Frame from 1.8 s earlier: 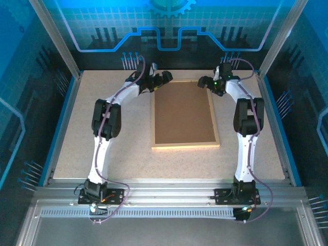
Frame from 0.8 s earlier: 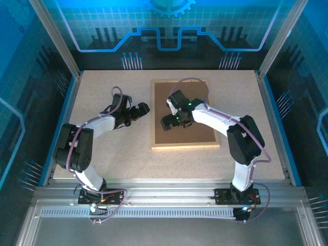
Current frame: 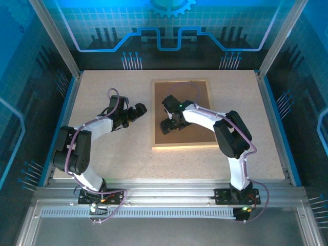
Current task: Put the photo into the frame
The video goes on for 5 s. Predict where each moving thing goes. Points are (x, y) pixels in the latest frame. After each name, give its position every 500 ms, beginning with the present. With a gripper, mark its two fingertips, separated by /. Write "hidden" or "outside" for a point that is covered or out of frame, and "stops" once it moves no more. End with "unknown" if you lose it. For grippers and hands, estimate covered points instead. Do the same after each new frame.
robot's left gripper: (133, 119)/(145, 111) (141, 125)/(154, 117) (144, 125)/(157, 119) (144, 125)/(157, 119) (145, 127)/(158, 120) (147, 127)/(161, 121) (149, 130)/(162, 124) (144, 131)/(158, 126) stops
robot's right gripper: (166, 130)/(182, 124) (186, 125)/(203, 123) (191, 136)/(208, 136) (189, 134)/(205, 135) (192, 127)/(209, 128) (201, 123)/(217, 126) (196, 127)/(212, 129) (201, 126)/(215, 128) (210, 127)/(222, 129) stops

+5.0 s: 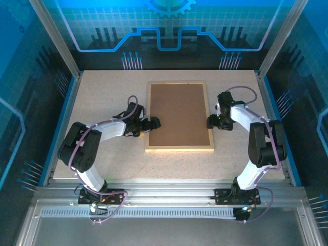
robot's right gripper: (210, 127)/(222, 128) (209, 128)/(221, 129) (206, 128)/(218, 126) (204, 128)/(216, 125) (201, 124)/(214, 123) (203, 106)/(215, 107) (205, 104)/(217, 104) (205, 106)/(217, 106) stops

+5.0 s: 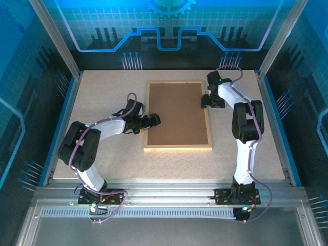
wooden picture frame with brown backing: (176, 115) (175, 115) (174, 115) (173, 116) (173, 118) (173, 120) (174, 126) stops
robot's left gripper: (145, 129)/(158, 123) (144, 129)/(158, 123) (143, 130)/(156, 124) (140, 127)/(154, 121) (136, 118)/(149, 111) (140, 121)/(152, 114) (141, 131)/(155, 124) (140, 117)/(153, 110) stops
robot's right gripper: (205, 107)/(217, 107) (202, 107)/(214, 107) (198, 108)/(210, 107) (193, 110)/(205, 111) (199, 112)/(210, 114) (195, 119)/(204, 121) (196, 132)/(206, 134) (196, 103)/(212, 106) (201, 99)/(211, 100) stops

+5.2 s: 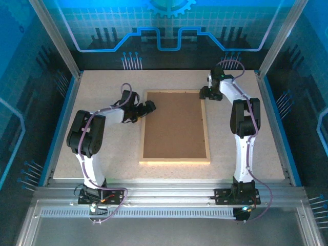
robot's left gripper: (142, 117)/(154, 109) (142, 117)/(154, 109) (142, 117)/(154, 109) (142, 117)/(154, 109) (142, 117)/(154, 109) (142, 117)/(155, 110) (142, 117)/(155, 109) (143, 115)/(156, 108) (136, 105)/(149, 100) stops
robot's right gripper: (202, 98)/(212, 99) (201, 99)/(211, 99) (199, 99)/(209, 99) (200, 100)/(211, 100) (198, 100)/(209, 100) (196, 101)/(206, 99) (192, 100)/(202, 100) (199, 100)/(210, 100) (202, 109)/(211, 109) stops

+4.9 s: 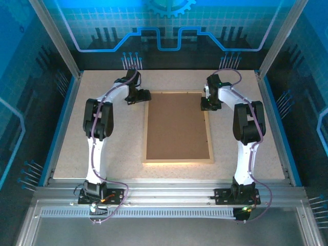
robot's left gripper: (136, 102)/(148, 100) (137, 103)/(149, 100) (142, 102)/(154, 100) (139, 101)/(151, 98) (133, 100)/(145, 96) (135, 101)/(147, 97) (137, 103)/(148, 99) (138, 103)/(150, 99) (144, 101)/(156, 99) (147, 101)/(159, 99) (134, 93)/(146, 90)

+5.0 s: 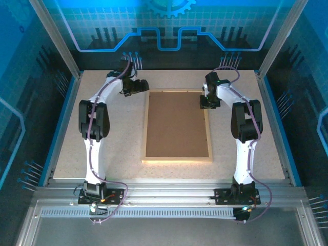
robot's left gripper: (134, 93)/(146, 90) (137, 101)/(148, 98) (137, 101)/(149, 98) (139, 100)/(151, 98) (138, 90)/(151, 87) (132, 119)/(145, 115) (135, 119)/(148, 116) (134, 119)/(147, 116) (135, 120)/(148, 117) (135, 118)/(148, 115) (133, 118)/(147, 115)

